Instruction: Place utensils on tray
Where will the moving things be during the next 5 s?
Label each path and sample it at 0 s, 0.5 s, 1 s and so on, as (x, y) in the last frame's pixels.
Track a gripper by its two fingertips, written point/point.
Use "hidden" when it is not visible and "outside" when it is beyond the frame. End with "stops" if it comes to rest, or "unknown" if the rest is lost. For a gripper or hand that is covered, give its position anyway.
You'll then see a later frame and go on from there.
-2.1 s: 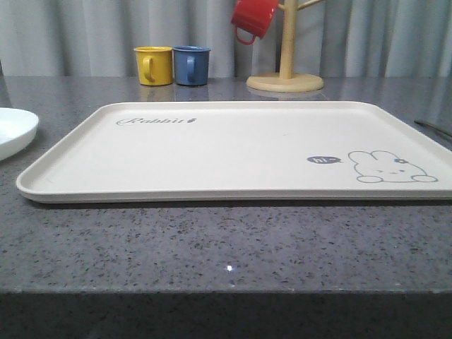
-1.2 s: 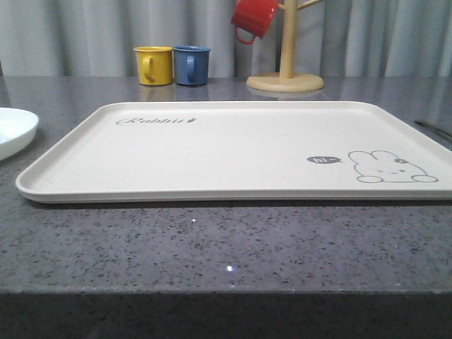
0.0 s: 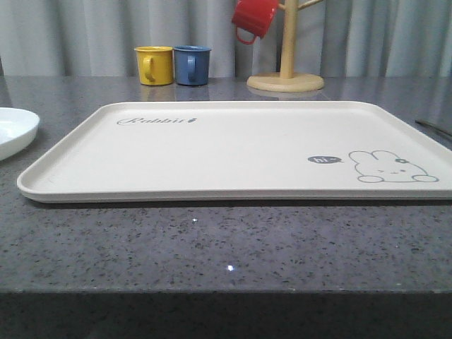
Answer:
white plate: (14, 132) (14, 132) (14, 132) (14, 132) (10, 124) (23, 32) (123, 76) (167, 123) (169, 140) stops
left gripper: outside outside outside outside outside (35, 18)/(21, 8) (160, 81)/(142, 70) (219, 138)/(197, 124) (238, 147)/(206, 130) outside outside

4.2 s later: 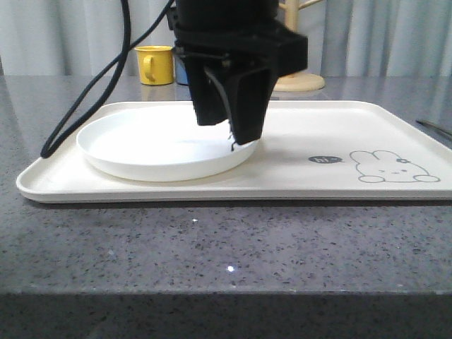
metal fork: (438, 129) (438, 129) (438, 129) (438, 129) (438, 129) (438, 129) (438, 129) (438, 129) (438, 129) (418, 106) (395, 79)

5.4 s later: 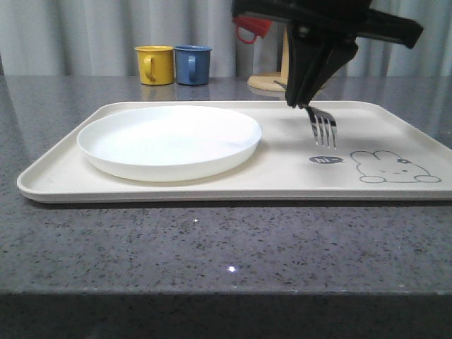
metal fork: (313, 113) (304, 142) (302, 148) stops
right gripper: (291, 105)/(302, 107) (289, 133)/(300, 134) (287, 141)/(298, 141) (314, 81)/(336, 81) (336, 32)/(368, 31) outside outside outside outside (346, 140)/(362, 142) (344, 145)/(360, 147)

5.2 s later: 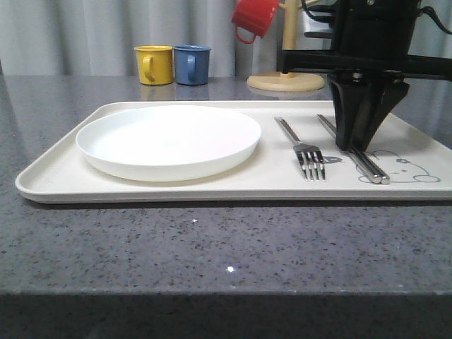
metal spoon: hidden hidden hidden hidden hidden hidden hidden (422, 78) (424, 131) (418, 146) (413, 153)
right gripper: (343, 148)/(359, 150) (336, 136)/(372, 137) (407, 54)/(444, 53) outside outside outside outside (400, 73)/(414, 76) (404, 128)/(418, 130) (399, 142)/(413, 144) (393, 132)/(408, 135)

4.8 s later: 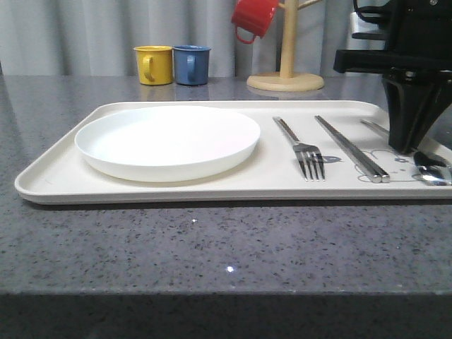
right gripper: (395, 149)/(409, 152) (388, 106)/(406, 109) (381, 63)/(403, 66) (377, 38)/(401, 41) outside outside outside outside outside outside outside

